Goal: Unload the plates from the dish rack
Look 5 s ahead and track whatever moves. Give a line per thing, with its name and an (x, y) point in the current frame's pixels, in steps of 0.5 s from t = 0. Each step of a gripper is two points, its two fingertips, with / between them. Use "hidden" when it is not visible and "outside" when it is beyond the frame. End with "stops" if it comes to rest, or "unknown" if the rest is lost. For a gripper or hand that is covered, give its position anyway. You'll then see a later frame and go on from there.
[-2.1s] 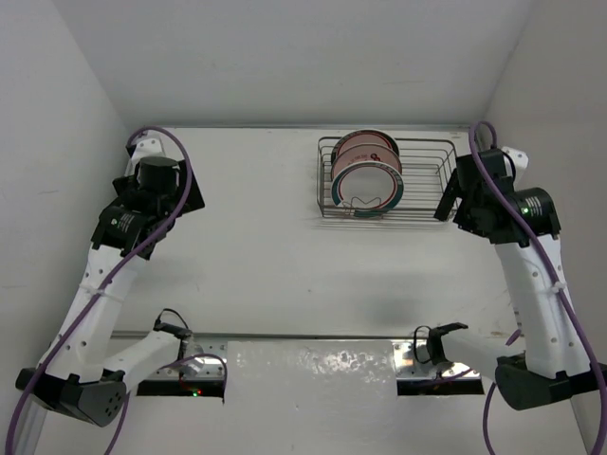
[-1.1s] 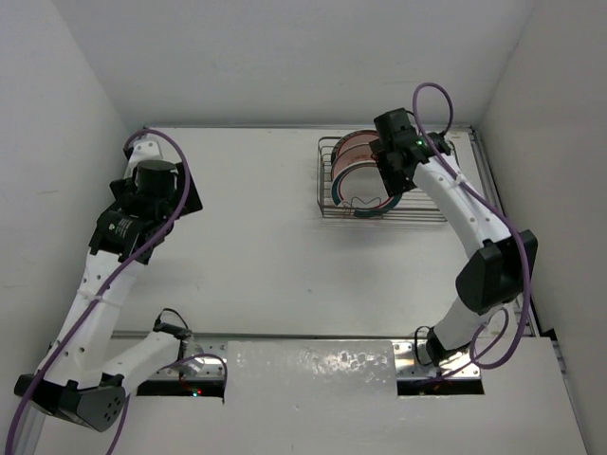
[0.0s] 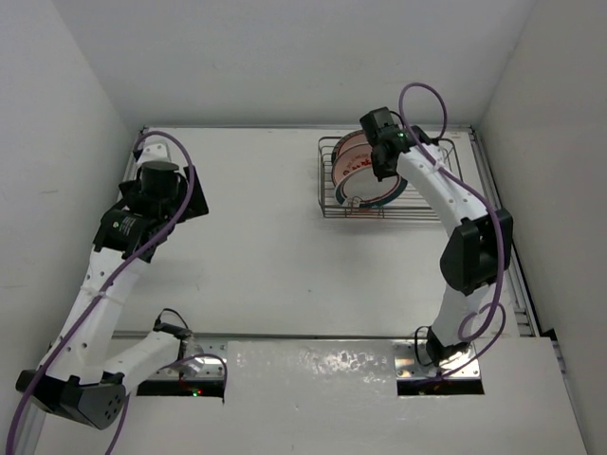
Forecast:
white plate with green and red rim: (372, 186) (344, 131) hidden hidden (274, 188) (239, 177) (241, 179) stops
robot's left gripper: (156, 210)/(197, 199) (163, 176)/(204, 161) (192, 140)/(223, 113) (237, 189)/(263, 165) (263, 192)/(264, 191) (215, 176)/(216, 175) (220, 185)/(222, 182) (207, 196)/(224, 173) (187, 202)/(212, 179) (193, 216)/(221, 195) (194, 206)/(222, 186)
robot's right gripper: (383, 165)/(383, 168) (380, 124)/(380, 125) (312, 173)/(313, 172) (297, 224)/(297, 222) (276, 217)/(277, 213) (352, 158)/(391, 155) (386, 163)/(417, 182) (381, 139)/(394, 158) (379, 142)/(383, 152) (377, 145)/(378, 150) (379, 150)/(379, 153)

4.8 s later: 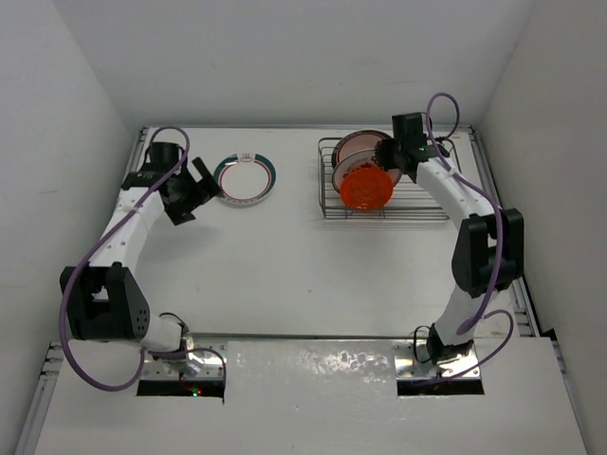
white plate with red characters: (367, 173) (361, 158) (344, 84) hidden (297, 214) (278, 203) (249, 179) (234, 168) (239, 176) (245, 176) (245, 176)
robot's left gripper: (195, 216)/(223, 195) (192, 197)/(220, 176) (184, 170)/(214, 150) (187, 167)/(212, 143) (229, 203)/(245, 177) (244, 195)/(245, 193) (217, 176)/(218, 175) (209, 172)/(210, 171) (211, 183)/(222, 171) (200, 198)/(222, 180) (206, 190)/(235, 175)
robot's right gripper: (378, 149)/(378, 152) (380, 136)/(379, 138) (355, 71)/(355, 73) (291, 168)/(292, 167) (293, 234)/(294, 232) (260, 220)/(260, 219) (271, 224)/(289, 188) (322, 179)/(361, 158) (340, 155)/(379, 157) (340, 136)/(371, 156) (360, 119)/(368, 144)

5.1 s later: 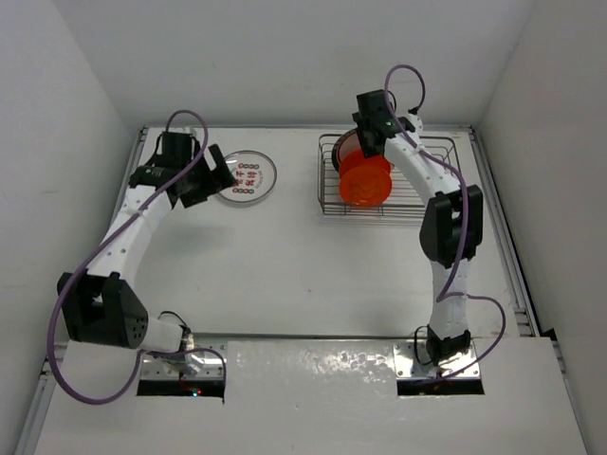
white plate with green and red rim: (365, 152) (365, 152) (365, 136) (361, 93) hidden (276, 194) (250, 178) (243, 179) (237, 179) (244, 175) (244, 175)
robot's left gripper: (207, 197)/(236, 183) (204, 213)/(234, 202) (195, 190)/(227, 177) (189, 139)/(220, 118) (237, 178)/(259, 153) (256, 187)/(259, 184) (219, 172)/(221, 170) (211, 169)/(212, 168) (209, 186)/(219, 174) (211, 190)/(234, 170) (195, 180)/(226, 162)
robot's right gripper: (361, 122)/(368, 145) (368, 127)/(369, 132) (374, 121)/(374, 123) (351, 86)/(351, 87) (289, 231)/(289, 230) (274, 214)/(275, 213) (281, 220)/(304, 185) (336, 196)/(374, 173) (346, 189)/(386, 175) (343, 176)/(380, 174) (374, 150)/(393, 174)

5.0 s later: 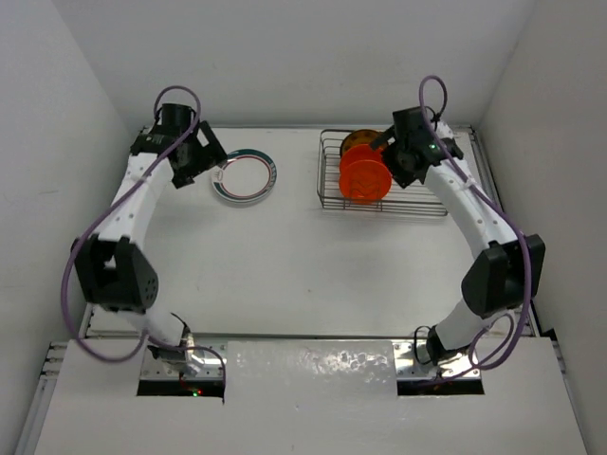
small orange plate: (365, 181) (365, 181) (364, 180) (360, 147) (277, 181) (300, 261) (295, 273) stops
small orange plate: (365, 164) (365, 164) (365, 164) (364, 163) hidden (364, 163) (364, 163) (364, 163) (364, 163) (365, 158) (348, 142)
robot's left gripper: (195, 180)/(226, 162) (204, 209)/(237, 197) (203, 202)/(237, 191) (195, 168)/(231, 156) (127, 185)/(160, 161) (126, 208)/(159, 182) (134, 211)/(168, 188) (156, 222)/(191, 204) (164, 222)/(199, 207) (168, 219)/(204, 205) (162, 216)/(198, 202)
robot's right gripper: (374, 150)/(393, 174) (368, 153)/(371, 170) (368, 162)/(368, 164) (365, 134)/(365, 135) (263, 195)/(264, 195) (280, 268)/(286, 264) (307, 155)/(336, 169) (367, 143)/(375, 167) (367, 136)/(368, 149) (370, 144)/(370, 145) (361, 107)/(361, 108)

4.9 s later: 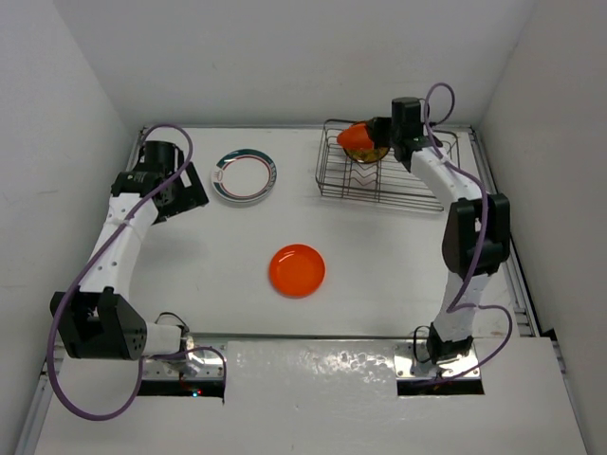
small orange plate: (362, 136) (305, 163) (302, 246) (301, 267) (300, 273) stops
yellow patterned plate with brown rim: (366, 142) hidden (366, 142) (366, 142) (366, 142) (366, 142) (366, 142) (366, 142) (366, 142) (368, 135) (363, 89)
robot's left gripper: (166, 217)/(202, 204) (149, 210)/(185, 193) (146, 214)/(181, 197) (146, 218)/(182, 200) (147, 217)/(182, 199) (171, 227)/(206, 213) (172, 234)/(207, 221) (174, 234)/(209, 222) (173, 234)/(208, 221) (172, 233)/(207, 220) (166, 231)/(201, 218)
robot's right gripper: (367, 123)/(367, 124) (298, 159)/(298, 159) (287, 263)/(288, 262) (283, 275)/(298, 266) (278, 206)/(313, 205) (352, 122)/(359, 149) (370, 105)/(368, 124) (376, 114)/(375, 129) (373, 120)/(372, 127) (374, 120)/(374, 122) (377, 73)/(377, 75)

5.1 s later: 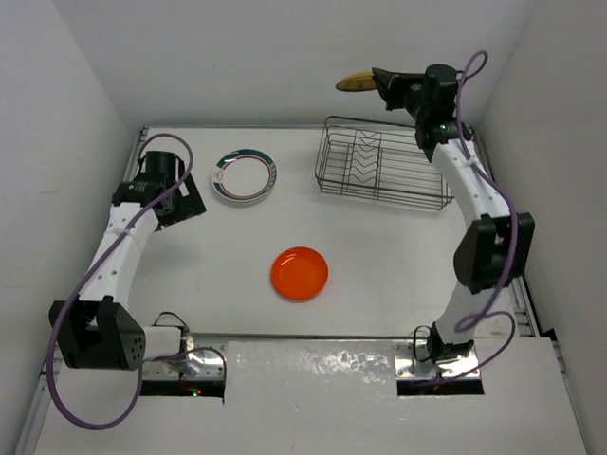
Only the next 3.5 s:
yellow patterned plate with brown rim: (362, 82) (312, 226) (316, 269) (309, 271) (300, 274) stops
robot's left gripper: (161, 227)/(197, 213) (146, 216)/(181, 198) (149, 224)/(184, 206) (151, 228)/(185, 211) (150, 227)/(185, 210) (146, 202)/(183, 185) (132, 211)/(173, 194) (134, 222)/(174, 205)
robot's right gripper: (372, 71)/(371, 73) (310, 216)/(310, 217) (302, 265)/(303, 265) (288, 270)/(291, 270) (269, 263)/(298, 260) (376, 187)/(418, 185) (450, 208)/(500, 205) (458, 217)/(509, 216)

